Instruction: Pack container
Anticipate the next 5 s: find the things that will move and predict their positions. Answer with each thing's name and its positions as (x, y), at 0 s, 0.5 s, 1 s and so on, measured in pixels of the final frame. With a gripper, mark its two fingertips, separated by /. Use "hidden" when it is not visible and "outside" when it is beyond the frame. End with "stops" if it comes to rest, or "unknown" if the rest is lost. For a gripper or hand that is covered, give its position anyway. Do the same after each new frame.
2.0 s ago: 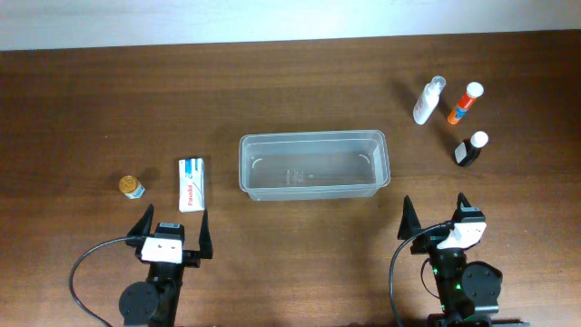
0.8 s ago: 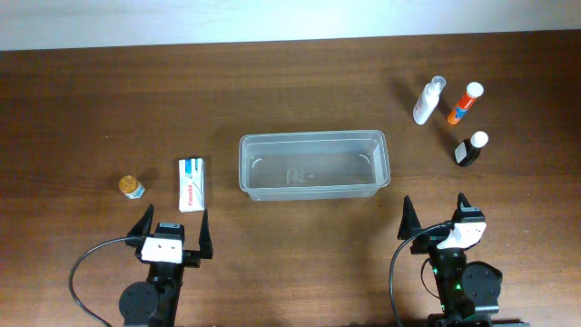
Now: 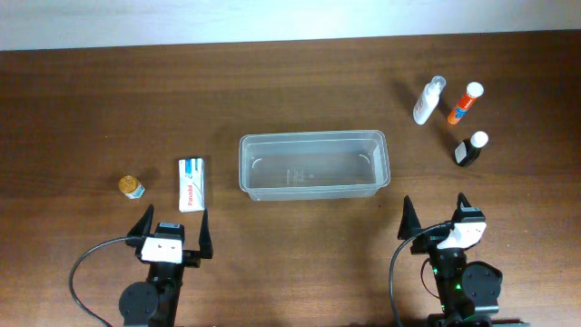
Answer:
robot's right gripper: (408, 199)/(453, 196) (408, 198)/(453, 196) (408, 199)/(453, 196) (408, 199)/(453, 196) (408, 199)/(453, 196) (408, 199)/(453, 196) (408, 199)/(453, 196) (405, 197)/(441, 197) (444, 182)/(499, 180) (444, 112)/(503, 114) (501, 119)/(550, 147)

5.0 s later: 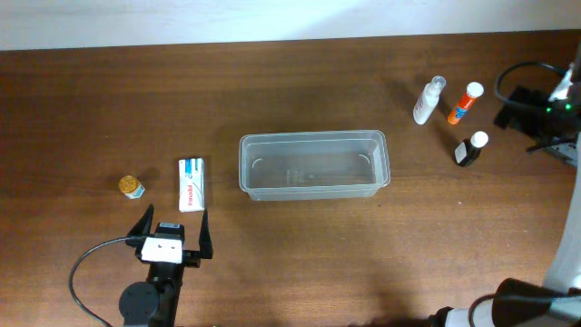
dark bottle with white cap: (469, 150) (469, 150) (469, 150) (469, 150) (469, 150) (469, 150) (469, 150) (469, 150) (471, 150) (481, 135) (478, 88)
robot's right gripper: (501, 119)/(550, 147) (487, 135)/(529, 159) (471, 131)/(515, 137) (466, 139)/(507, 135) (460, 152)/(489, 149) (463, 146)/(484, 144) (459, 142)/(480, 140) (460, 141)/(477, 139) (462, 144)/(475, 143) (475, 131)/(483, 130) (469, 79)/(475, 79)

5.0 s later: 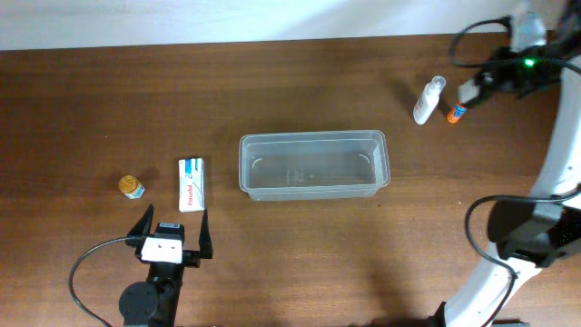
dark bottle with white cap: (478, 88) (385, 110) (368, 143) (363, 149) (365, 160) (361, 164) stops
robot's right gripper: (469, 79)/(475, 79) (377, 102)/(384, 100) (359, 133)/(366, 132) (355, 139)/(362, 138) (361, 146)/(368, 146) (354, 154)/(360, 154) (352, 152)/(360, 153) (352, 158)/(365, 158) (358, 99)/(404, 95) (413, 60)/(456, 63) (411, 70)/(447, 71)

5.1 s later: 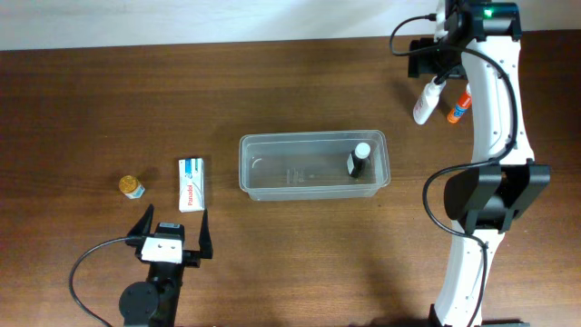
white bottle with clear cap: (428, 101) (428, 101) (428, 101) (428, 101) (428, 101) (429, 101) (430, 102) (432, 91) (405, 101) (356, 142) (339, 152)
robot's right gripper: (412, 70)/(448, 72) (412, 76)/(445, 78) (420, 87)/(452, 90) (420, 89)/(449, 92) (423, 92)/(442, 93) (427, 92)/(438, 93) (428, 92)/(436, 92) (424, 92)/(432, 94) (402, 75)/(412, 75) (343, 137)/(352, 136) (335, 147)/(344, 146)

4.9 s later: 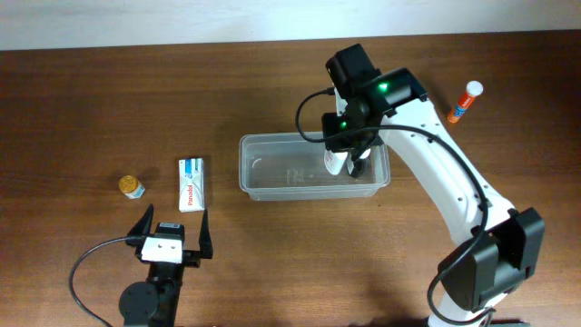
white bottle with clear cap: (339, 152) (340, 153) (340, 161) (344, 159) (351, 162) (336, 178) stops
robot's right gripper: (334, 145)/(342, 144) (334, 146)/(344, 145) (334, 153)/(346, 153) (334, 148)/(348, 147) (345, 136)/(363, 136) (345, 128)/(364, 128) (345, 118)/(371, 118) (456, 81)/(494, 100) (451, 78)/(487, 93) (456, 88)/(477, 95) (462, 89)/(472, 92)

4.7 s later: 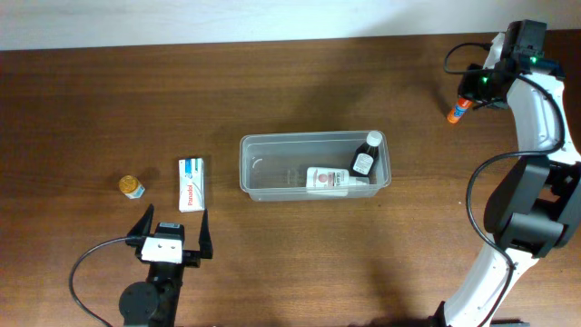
orange tube with white cap: (465, 103) (461, 112) (468, 94) (447, 86) (401, 123) (364, 147) (353, 142) (349, 144) (346, 147) stops
robot's right gripper: (459, 89)/(474, 94) (464, 89)/(472, 92) (475, 72)/(481, 75) (466, 61)/(471, 64) (407, 102)/(412, 103) (363, 118)/(368, 119) (345, 122)/(354, 121) (342, 124)/(350, 123) (341, 129)/(349, 129) (339, 137)/(355, 135) (341, 140)/(358, 138)

